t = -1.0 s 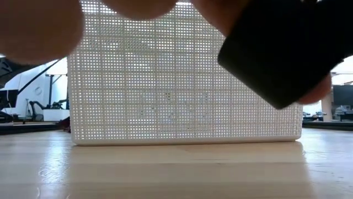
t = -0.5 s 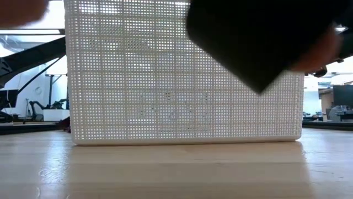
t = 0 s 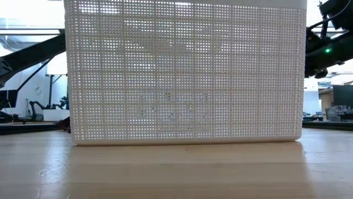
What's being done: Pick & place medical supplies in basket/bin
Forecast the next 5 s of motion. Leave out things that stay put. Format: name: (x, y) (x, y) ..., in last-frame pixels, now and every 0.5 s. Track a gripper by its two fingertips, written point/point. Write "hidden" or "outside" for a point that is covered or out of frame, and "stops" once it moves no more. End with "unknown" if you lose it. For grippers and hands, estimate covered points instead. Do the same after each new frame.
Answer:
orange medical supply packet: hidden hidden hidden hidden hidden hidden (175, 73) (183, 116) (180, 118) stops
left gripper: (179, 69)/(188, 66) (177, 60)/(187, 58) (176, 55)/(186, 53) (172, 39)/(181, 37) (167, 22)/(174, 21) (164, 19)/(171, 17) (160, 28)/(174, 27) (154, 35)/(178, 32) (149, 34)/(173, 31) (138, 40)/(157, 36) (126, 52)/(142, 47)
right gripper: (234, 72)/(243, 75) (234, 72)/(243, 75) (234, 73)/(243, 76) (234, 74)/(243, 76) (234, 76)/(243, 78) (234, 77)/(243, 80) (234, 77)/(243, 80) (236, 75)/(245, 77) (241, 65)/(249, 68) (246, 51)/(254, 54) (248, 57)/(256, 60)

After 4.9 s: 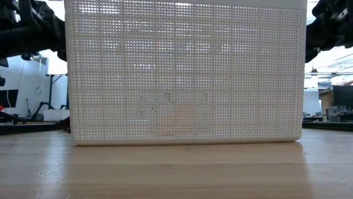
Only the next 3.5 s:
left gripper: (127, 51)/(143, 45) (121, 57)/(137, 52) (119, 60)/(135, 55) stops
right gripper: (248, 56)/(256, 59) (248, 62)/(256, 64) stops

